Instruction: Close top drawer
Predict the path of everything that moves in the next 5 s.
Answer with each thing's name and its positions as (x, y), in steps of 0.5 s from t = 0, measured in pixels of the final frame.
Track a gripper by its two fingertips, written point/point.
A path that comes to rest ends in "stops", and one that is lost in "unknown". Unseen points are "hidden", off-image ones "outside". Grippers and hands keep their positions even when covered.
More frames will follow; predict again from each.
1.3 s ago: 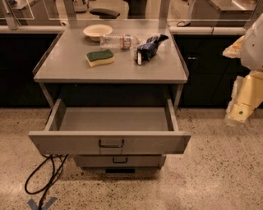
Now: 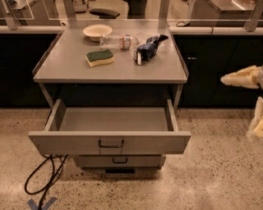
robot gripper: (221, 80)/(251, 139) (216, 91)/(246, 145) (214, 97)/(243, 151) (218, 105)/(241, 164) (221, 114)/(238, 176) (216, 123)/(233, 183) (205, 143)/(227, 198) (194, 158)/(216, 208) (187, 154)/(205, 206) (182, 147)/(197, 201) (177, 139)/(190, 189)

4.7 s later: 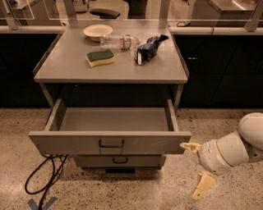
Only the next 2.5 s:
grey drawer with black handle: (111, 128) (112, 123) (113, 119) (114, 112) (115, 108) (115, 105)
robot gripper: (180, 145)/(194, 199) (175, 135)/(188, 183) (171, 126)/(182, 168) (168, 116)/(177, 159) (163, 110)/(171, 147) (159, 106)/(166, 141)

